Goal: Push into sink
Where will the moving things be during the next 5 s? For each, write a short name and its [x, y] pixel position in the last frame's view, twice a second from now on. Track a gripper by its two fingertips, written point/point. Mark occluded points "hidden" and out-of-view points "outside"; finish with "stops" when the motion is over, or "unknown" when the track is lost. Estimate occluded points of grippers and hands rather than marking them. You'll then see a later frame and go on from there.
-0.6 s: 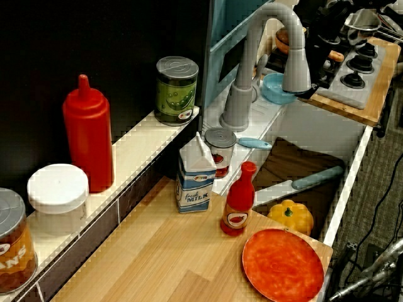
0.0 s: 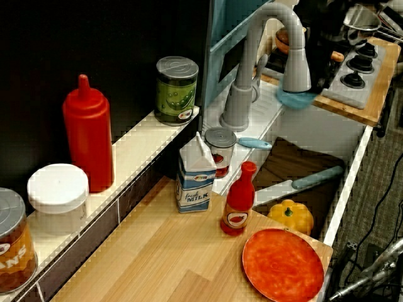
light blue bowl: [296, 94] [295, 120] [295, 147] [295, 158] stops
black robot gripper: [309, 91]/[316, 93] [331, 62]/[340, 65] [354, 33]/[363, 36] [363, 19]/[373, 23] [364, 15]/[374, 19] [362, 13]/[372, 17] [351, 22]/[361, 26] [340, 31]/[350, 35] [332, 45]/[342, 48] [328, 65]/[338, 68] [328, 79]/[337, 82]

